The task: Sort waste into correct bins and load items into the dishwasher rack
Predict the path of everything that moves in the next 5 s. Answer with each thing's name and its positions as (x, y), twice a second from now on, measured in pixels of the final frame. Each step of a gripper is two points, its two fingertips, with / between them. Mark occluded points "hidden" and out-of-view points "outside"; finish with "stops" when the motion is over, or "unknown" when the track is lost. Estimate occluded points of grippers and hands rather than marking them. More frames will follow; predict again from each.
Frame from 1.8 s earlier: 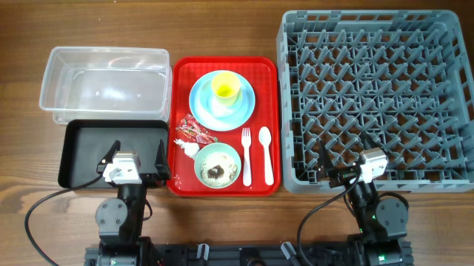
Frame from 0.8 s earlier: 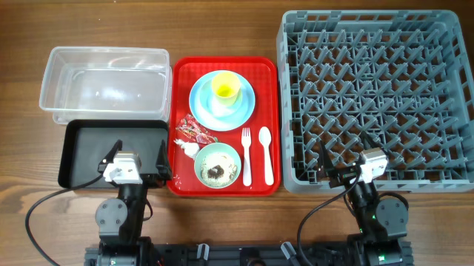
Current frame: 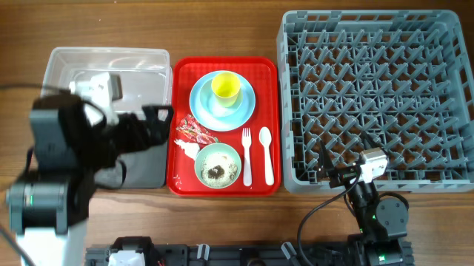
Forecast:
robot's left gripper: (133, 115)/(171, 109) (160, 124)/(160, 124) (173, 142)/(188, 134) (184, 151)/(201, 144) (189, 155)/(205, 147) (188, 154)/(203, 146) (188, 152)/(202, 145) (186, 152)/(199, 145) (188, 154)/(188, 154) (124, 86)/(125, 85) (111, 96)/(126, 74)

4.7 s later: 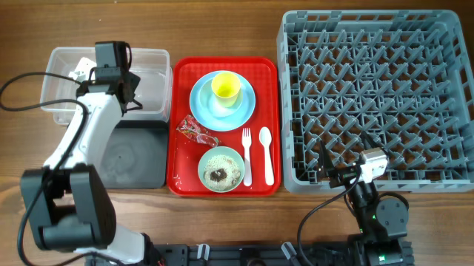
red candy wrapper: (198, 132) (198, 132) (198, 132) (198, 132) (198, 132) (198, 132) (198, 132) (198, 132) (189, 125) (130, 78) (140, 89)
robot's left gripper: (115, 94)/(123, 82) (120, 96)/(136, 74) (170, 136)/(175, 131) (198, 134)/(206, 129) (195, 138)/(210, 129) (192, 139)/(206, 129) (196, 142)/(209, 133) (199, 143)/(207, 137) (202, 133)/(202, 133) (135, 87)/(135, 87) (126, 94)/(141, 70)

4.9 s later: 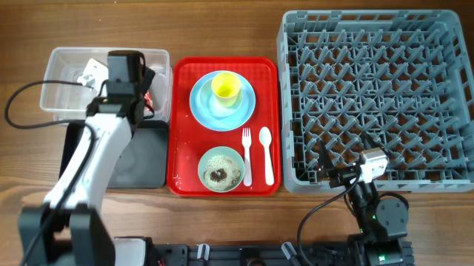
green bowl: (221, 169) (221, 169) (221, 169) (221, 169) (217, 167) (202, 160) (192, 158) stops
rice and food scraps: (221, 173) (221, 173) (221, 173) (221, 173) (217, 171) (202, 164) (193, 161) stops
robot's left gripper: (120, 99)/(137, 70) (200, 134)/(200, 134) (252, 180)/(253, 180) (261, 197)/(261, 197) (249, 195)/(249, 195) (226, 170)/(226, 170) (215, 165)/(215, 165) (211, 154)/(225, 155) (212, 155)/(222, 156) (210, 158)/(219, 159) (210, 161)/(214, 161)

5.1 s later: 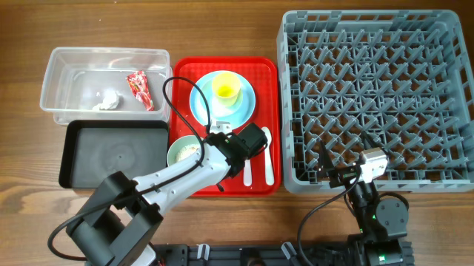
green bowl: (190, 157) (187, 150) (168, 142) (124, 133) (111, 130) (95, 131) (94, 130) (98, 132) (119, 134) (180, 151) hidden
rice and food scraps: (190, 160) hidden hidden (110, 137) (109, 155) stops
robot's left gripper: (211, 161)/(213, 161) (209, 162)/(209, 162) (185, 131)/(185, 131) (114, 112)/(114, 112) (102, 123)/(102, 123) (82, 125)/(82, 125) (80, 126)/(80, 126) (84, 129)/(84, 128) (105, 128)/(105, 128) (191, 142)/(191, 142) (222, 162)/(222, 162)

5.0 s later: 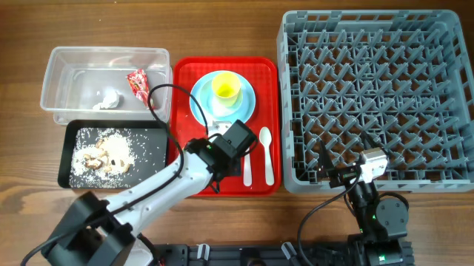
white plastic fork: (247, 156) (247, 156) (247, 156) (247, 156) (247, 156) (247, 156) (247, 156) (247, 156) (246, 156) (252, 148) (288, 116)
robot's left gripper: (222, 162)/(222, 162) (193, 148)/(224, 145) (159, 112)/(198, 97) (111, 112)/(143, 85) stops
robot's right gripper: (321, 141)/(361, 132) (321, 141)/(361, 132) (324, 141)/(364, 132) (310, 149)/(345, 133) (284, 89)/(307, 73) (236, 129)/(236, 129) (238, 142)/(243, 141) (239, 143)/(251, 143) (241, 145)/(250, 145) (246, 147)/(248, 147) (267, 105)/(269, 105)

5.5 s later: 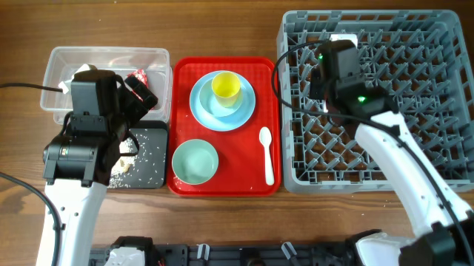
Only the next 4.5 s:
white plastic fork: (325, 83) (320, 97) (314, 110) stops
white plastic spoon: (267, 155) (267, 155) (267, 155) (267, 155) (267, 155) (267, 155) (267, 155) (264, 135) (327, 105) (326, 114)
robot's right gripper: (329, 73)/(332, 73) (316, 87)/(321, 87) (301, 76)/(308, 75) (244, 109)/(253, 107) (253, 139)/(262, 137) (261, 156)/(271, 153) (260, 156)/(263, 155) (259, 134)/(262, 133) (326, 100)/(329, 100) (324, 109)/(327, 109)

